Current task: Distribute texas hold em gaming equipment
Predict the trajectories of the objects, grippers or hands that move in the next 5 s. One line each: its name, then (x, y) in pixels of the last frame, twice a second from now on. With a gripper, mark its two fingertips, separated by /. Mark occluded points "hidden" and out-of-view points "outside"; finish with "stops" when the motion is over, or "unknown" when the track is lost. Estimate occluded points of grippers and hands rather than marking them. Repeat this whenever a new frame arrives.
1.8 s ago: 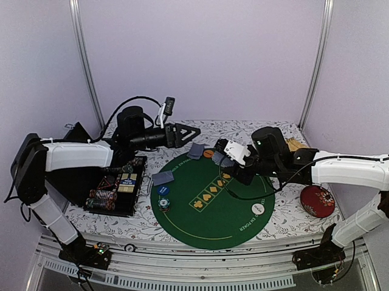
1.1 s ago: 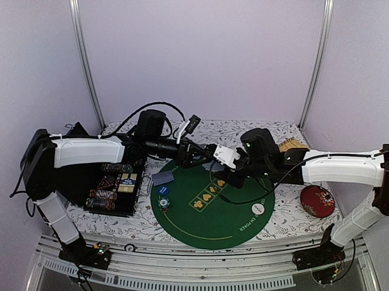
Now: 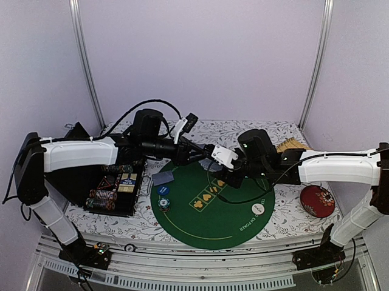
blue-backed playing card: (210, 165) (209, 164) (211, 164) (209, 162) (206, 159) (201, 153) (183, 149) (158, 161) (160, 171) (160, 178) (160, 178)
robot's left gripper: (202, 152)/(205, 155) (200, 149)/(206, 155) (205, 152)/(208, 155) (204, 153)/(205, 154) (203, 151)/(203, 151) (200, 149)/(200, 149) (174, 141)/(174, 141) (151, 167)/(151, 167) (150, 175)/(153, 172) (136, 143)/(147, 137) (194, 154)/(204, 159)

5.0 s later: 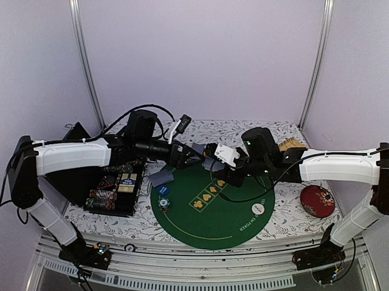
blue-backed card deck: (214, 164) (212, 165) (211, 165) (211, 165) (214, 164) (217, 163) (218, 162) (220, 161) (222, 160) (224, 159) (228, 160)
diamond face card: (214, 164) (212, 165) (193, 185) (178, 204) (178, 206) (179, 207) (180, 209) (180, 212) (181, 214) stops
two of diamonds card: hidden hidden hidden (211, 165) (214, 164) (217, 163) (218, 162) (220, 161) (222, 160) (224, 159) (228, 160)
robot's left gripper: (194, 154)/(204, 159) (205, 158)/(209, 161) (201, 149)/(204, 151) (199, 155)/(199, 155) (179, 170)/(188, 174) (173, 189)/(183, 201) (177, 195)/(184, 209) (183, 202)/(187, 210) (189, 197)/(194, 208) (183, 198)/(197, 210) (176, 211)/(191, 222)
robot's right gripper: (212, 175)/(217, 163) (210, 176)/(215, 164) (210, 176)/(215, 164) (211, 176)/(215, 164) (215, 174)/(220, 162) (216, 174)/(222, 163) (218, 173)/(223, 161) (219, 172)/(225, 160) (220, 170)/(226, 158) (223, 170)/(229, 158) (228, 172)/(234, 160)

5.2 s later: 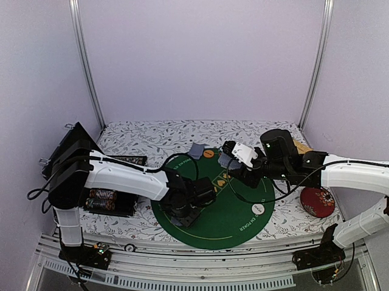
diamond face card: (181, 217) (181, 215) (183, 208) (192, 200) (199, 202) (197, 205) (188, 202) (187, 203) (190, 204) stops
robot's left gripper: (178, 212)/(190, 221) (177, 210)/(183, 215) (186, 207)/(186, 207) (187, 195)/(187, 195) (199, 201)/(199, 201) (191, 205)/(191, 205) (177, 203)/(177, 203) (180, 211)/(185, 210) (189, 219)/(196, 220) (180, 189)/(192, 195) (183, 197)/(191, 203)

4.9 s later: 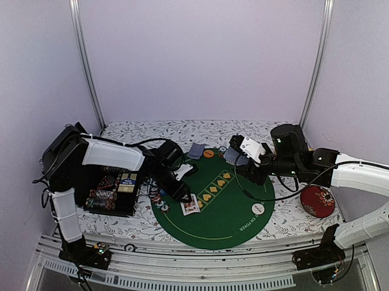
blue-backed card deck: (235, 157) (235, 157) (235, 157) (235, 157) (235, 157) (235, 157) (235, 157) (235, 158) (233, 159) (225, 162) (217, 164)
two of diamonds card: (235, 157) (235, 157) (235, 157) (235, 157) (235, 157) (235, 157) (235, 157) (235, 158) (233, 159) (225, 162) (217, 164)
robot's left gripper: (182, 196)/(191, 202) (184, 203)/(191, 207) (179, 196)/(194, 212) (183, 203)/(196, 220) (185, 203)/(198, 218) (186, 201)/(200, 214) (186, 198)/(201, 211) (186, 199)/(201, 212) (187, 192)/(203, 207) (191, 137)/(204, 142) (203, 150)/(214, 153)
robot's right gripper: (233, 168)/(239, 157) (233, 168)/(239, 157) (233, 168)/(239, 157) (233, 168)/(239, 157) (233, 168)/(240, 157) (233, 168)/(240, 157) (233, 168)/(240, 157) (233, 168)/(240, 157) (233, 170)/(239, 158) (224, 176)/(229, 165) (212, 176)/(217, 164)

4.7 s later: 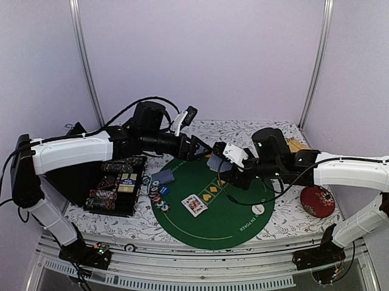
blue-backed card deck: (219, 164) (215, 164) (214, 163) (215, 164) (215, 164) (215, 164) (215, 164) (215, 164) (219, 162) (227, 158) (234, 156)
two of diamonds card: (219, 164) (215, 164) (213, 162) (215, 164) (215, 164) (215, 164) (214, 163) (208, 156) (203, 150) hidden hidden
blue-backed playing card: hidden hidden hidden hidden hidden hidden hidden hidden (218, 161) (227, 158) (234, 156)
robot's left gripper: (200, 147)/(211, 151) (206, 152)/(215, 156) (204, 150)/(206, 151) (204, 147)/(212, 152) (191, 140)/(204, 148) (207, 153)/(219, 161) (206, 151)/(212, 156) (205, 150)/(206, 151) (197, 147)/(197, 147) (175, 145)/(175, 145) (193, 175)/(193, 175)
robot's right gripper: (217, 176)/(222, 164) (212, 176)/(217, 165) (212, 175)/(217, 163) (213, 177)/(218, 165) (213, 176)/(217, 164) (213, 176)/(217, 164) (213, 175)/(218, 163) (213, 175)/(218, 163) (214, 175)/(219, 163) (223, 169)/(229, 158) (233, 168)/(239, 157)

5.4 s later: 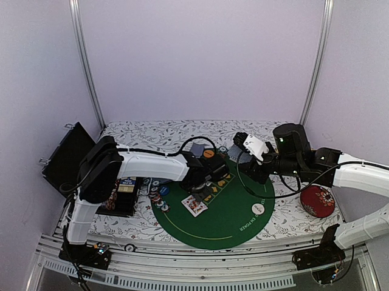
blue-backed playing card: (239, 155) (241, 155) (242, 155) (243, 155) (242, 155) (239, 157) (235, 158) (233, 157) (229, 153) (222, 146) (218, 142)
robot's left gripper: (197, 190)/(197, 190) (206, 195)/(206, 195) (208, 197)/(210, 200) (210, 201)/(216, 207) (208, 195)/(214, 203) (214, 140)/(224, 144) (226, 146)/(236, 148) (228, 148)/(232, 150) (226, 145)/(226, 145) (217, 141)/(217, 141) (199, 126)/(199, 126)

